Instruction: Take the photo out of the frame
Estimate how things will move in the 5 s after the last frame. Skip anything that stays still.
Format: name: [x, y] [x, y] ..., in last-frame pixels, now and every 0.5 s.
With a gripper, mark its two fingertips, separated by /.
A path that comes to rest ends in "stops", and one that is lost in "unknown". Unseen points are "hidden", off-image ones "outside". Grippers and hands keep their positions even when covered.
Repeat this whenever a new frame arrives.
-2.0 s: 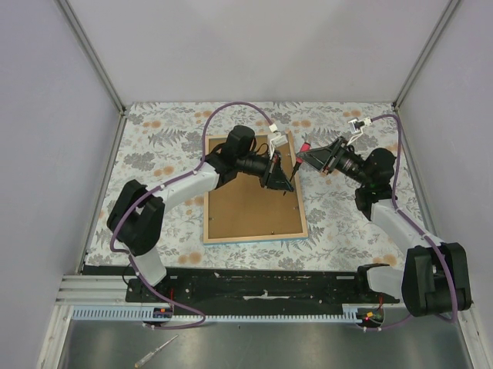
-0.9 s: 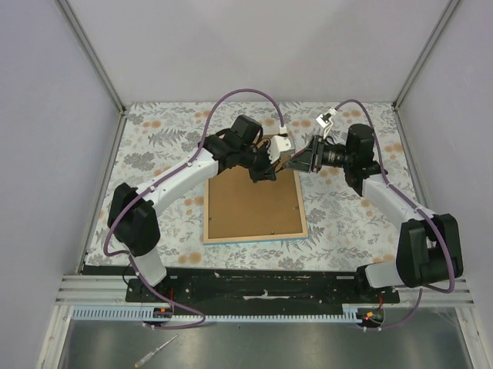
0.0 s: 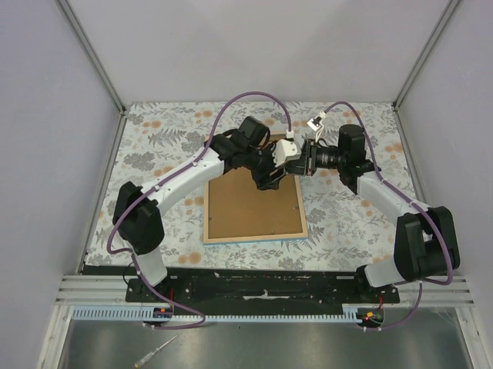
wooden picture frame: [253, 186] [253, 186] [253, 186] [253, 186] [253, 186] [253, 186] [253, 186] [252, 195] [250, 211] [249, 210] [249, 205]
red-handled screwdriver: [288, 168] [299, 161] [310, 155] [319, 152] [319, 152] [319, 152] [319, 152] [319, 151] [320, 149] [310, 154] [304, 151]
robot's left gripper: [274, 172]/[278, 188] [241, 148]/[252, 171] [199, 162]/[217, 174] [201, 156]/[218, 165] [200, 163]/[216, 168] [202, 168]/[213, 171] [204, 174]/[210, 175] [205, 178]/[209, 179] [205, 191]/[208, 192] [204, 189]/[208, 190] [207, 183]/[210, 182]
robot's right gripper: [279, 170]/[281, 169] [295, 158]/[297, 157] [308, 152]/[311, 151] [316, 150]/[320, 149] [317, 150]/[320, 150] [317, 151]/[320, 150] [317, 149]/[321, 149] [317, 150]/[321, 149] [318, 147]/[322, 146] [300, 161]/[305, 159] [304, 143]/[309, 141]

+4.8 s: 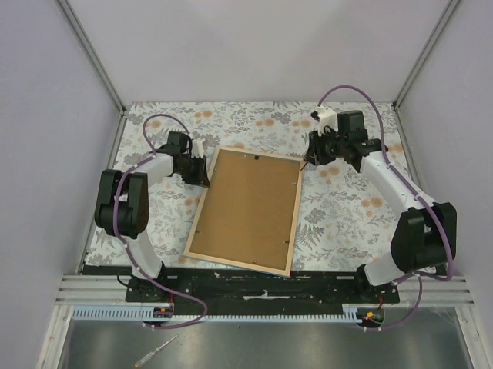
red-handled screwdriver: [307, 160] [301, 141] [281, 132] [257, 131] [247, 134] [243, 138] [243, 138] stops
robot's right gripper: [305, 158]/[310, 156] [301, 134]/[306, 132] [278, 130]/[283, 128] [250, 129]/[254, 125] [242, 134]/[246, 131] [238, 139]/[242, 136] [240, 139]/[245, 136] [241, 138]/[246, 135] [242, 139]/[247, 136] [244, 139]/[249, 136] [247, 139]/[252, 136]

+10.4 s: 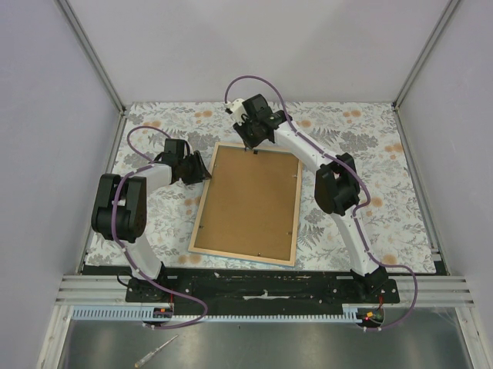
red-handled screwdriver: [246, 141] [247, 142] [250, 141] [265, 143] [294, 165] [277, 179] [273, 178] [273, 173] [271, 171] [274, 171] [285, 165]
robot's left gripper: [201, 180]/[209, 176] [201, 180]/[209, 177] [201, 180]/[209, 177] [195, 180]/[204, 176] [201, 153]/[214, 151] [257, 169]/[263, 180] [266, 183]/[267, 190] [269, 189]/[269, 189] [270, 186]/[270, 186] [268, 182]/[270, 187] [220, 146]/[234, 156]
robot's right gripper: [247, 145]/[251, 141] [249, 147]/[253, 144] [250, 146]/[254, 142] [263, 142]/[267, 138] [295, 173]/[298, 168] [274, 181]/[274, 177] [274, 179]/[274, 175] [272, 177]/[272, 172] [268, 171]/[269, 168] [267, 169]/[268, 167] [282, 158]/[286, 155]

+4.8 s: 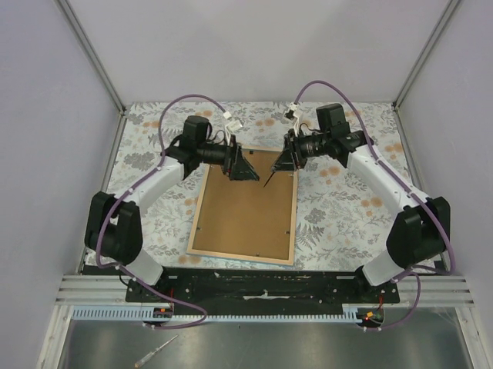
red-handled screwdriver: [275, 171] [296, 160] [305, 160] [304, 161] [300, 159] [296, 158] [295, 163] stops
robot's left gripper: [253, 169]/[258, 177] [202, 153]/[221, 163] [194, 168]/[214, 176] [195, 163]/[214, 172] [190, 170]/[209, 178] [189, 174]/[208, 181] [198, 177]/[211, 181] [204, 179]/[208, 180] stops
robot's right gripper: [271, 168]/[273, 166] [292, 158]/[296, 155] [303, 158]/[307, 155] [301, 159]/[305, 157] [293, 149]/[297, 146] [293, 158]/[297, 154] [292, 163]/[296, 159] stops

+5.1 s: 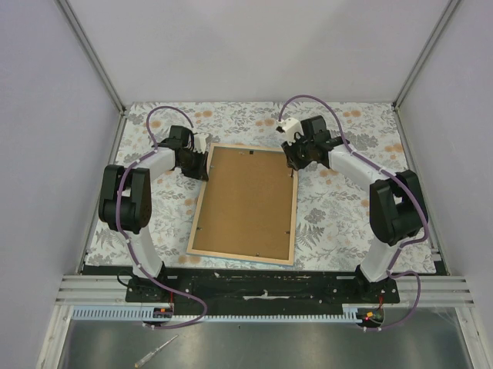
red-handled screwdriver: [293, 165] [293, 165] [291, 165] [289, 166] [289, 168] [287, 173] [286, 176] [287, 176] [287, 169] stops
robot's right gripper: [289, 165]/[293, 161] [290, 163]/[294, 160] [286, 162]/[290, 158] [283, 163]/[286, 159] [281, 166]/[284, 161] [279, 169]/[281, 163] [278, 170]/[280, 165] [277, 167]/[279, 162] [277, 163]/[280, 157] [284, 167]/[287, 162] [281, 168]/[284, 163]

